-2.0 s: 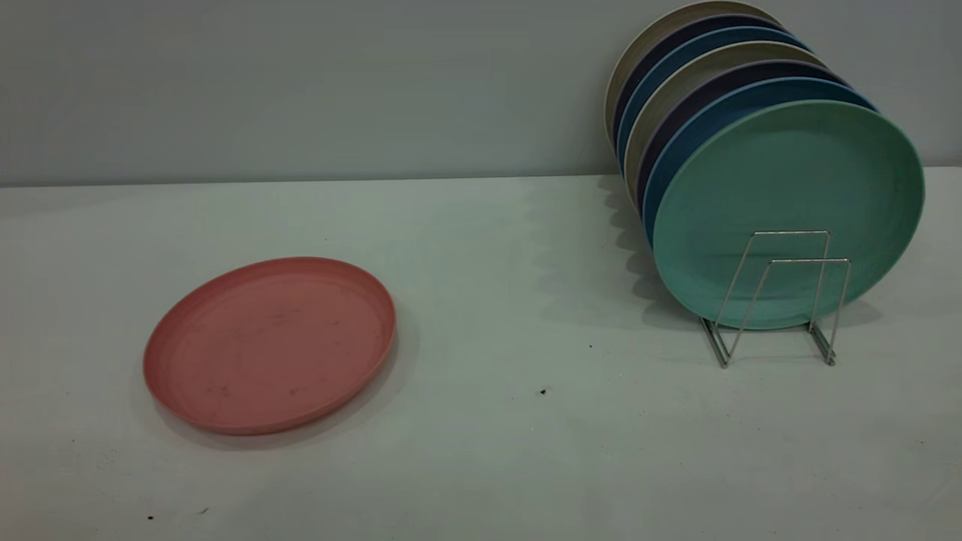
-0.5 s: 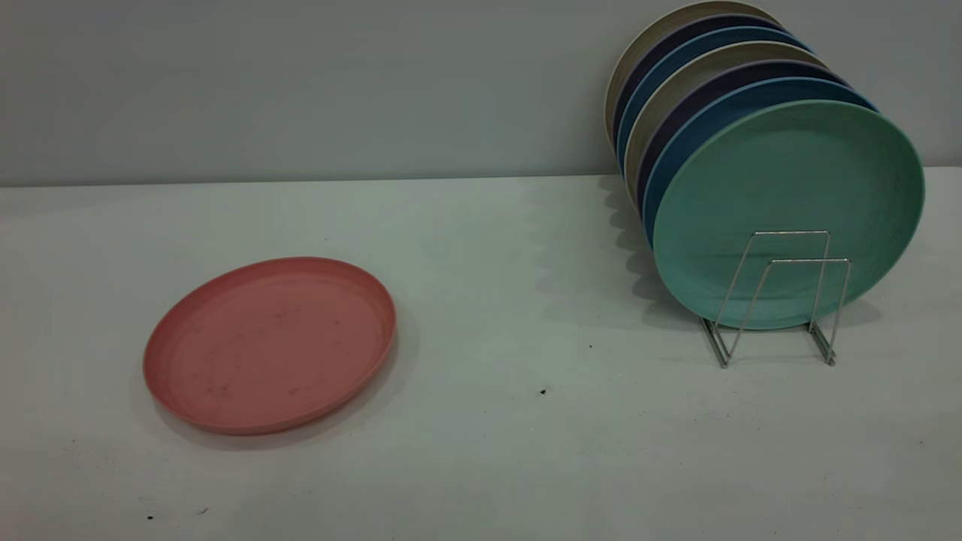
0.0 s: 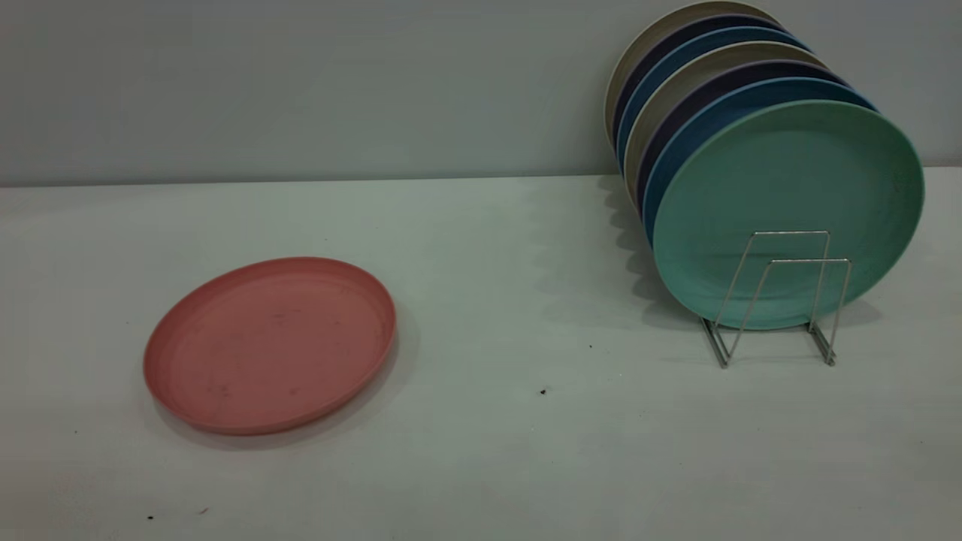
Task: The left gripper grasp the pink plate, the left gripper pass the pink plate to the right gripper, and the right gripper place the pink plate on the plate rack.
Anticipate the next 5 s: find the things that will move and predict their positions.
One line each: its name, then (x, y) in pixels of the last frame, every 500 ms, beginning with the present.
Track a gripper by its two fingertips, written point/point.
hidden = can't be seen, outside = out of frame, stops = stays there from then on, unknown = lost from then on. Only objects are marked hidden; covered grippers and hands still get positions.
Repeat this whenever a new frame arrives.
pink plate: (271, 346) (271, 346) (271, 346) (271, 346) (271, 346) (271, 346) (271, 346) (283, 338) (300, 271) (356, 239) (463, 253)
robot's left gripper: outside outside outside/(28, 314) (49, 341)/(106, 306) (71, 387)/(121, 353) (121, 394)/(159, 360) (152, 401)/(182, 369) (175, 385)/(177, 384) (192, 344)/(193, 343) (249, 245)/(250, 245) (369, 273)/(370, 273)
robot's right gripper: outside outside outside outside outside outside outside outside outside (793, 146)/(838, 158) (716, 210)/(754, 220)

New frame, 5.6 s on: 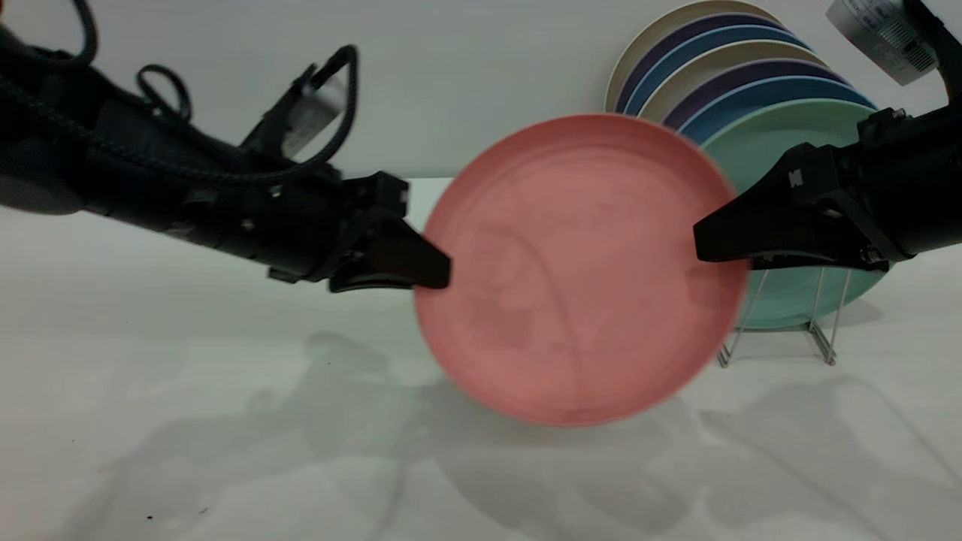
pink plate: (582, 269) (647, 292) (708, 286) (761, 234) (815, 182) (832, 141) (825, 108) (831, 106) (831, 135) (827, 152) (821, 173)
robot's left gripper: (448, 274)/(449, 274) (480, 274)/(483, 273) (346, 255)/(380, 238) (282, 257)/(323, 237) (282, 260)/(323, 242) (282, 260)/(323, 242) (282, 260)/(323, 242) (281, 260)/(323, 242) (276, 262)/(318, 244) stops
robot's right gripper: (701, 242)/(737, 253) (730, 254)/(737, 255) (764, 272)/(771, 270) (825, 199)/(828, 191) (859, 107)/(859, 97) (871, 35)/(870, 26) (857, 20)/(856, 11) (860, 20)/(859, 11) (848, 65)/(846, 57) (847, 74)/(846, 65) (846, 96)/(843, 83)

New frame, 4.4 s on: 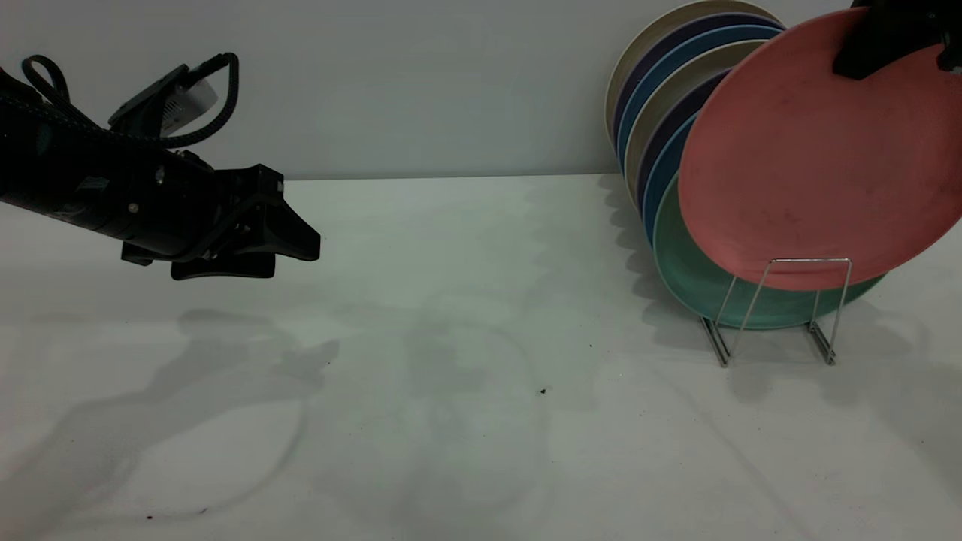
pink plate: (828, 149) (823, 167) (812, 214) (803, 254) stops
robot's left gripper: (273, 262)/(316, 245) (273, 262)/(316, 245) (273, 263)/(316, 245) (253, 295)/(299, 280) (107, 259)/(158, 251) outside outside outside outside outside outside
robot's right gripper: (847, 70)/(846, 61) (846, 94)/(843, 82) (842, 106)/(837, 82) (833, 99)/(847, 85) (848, 140)/(886, 141) outside outside outside outside outside outside

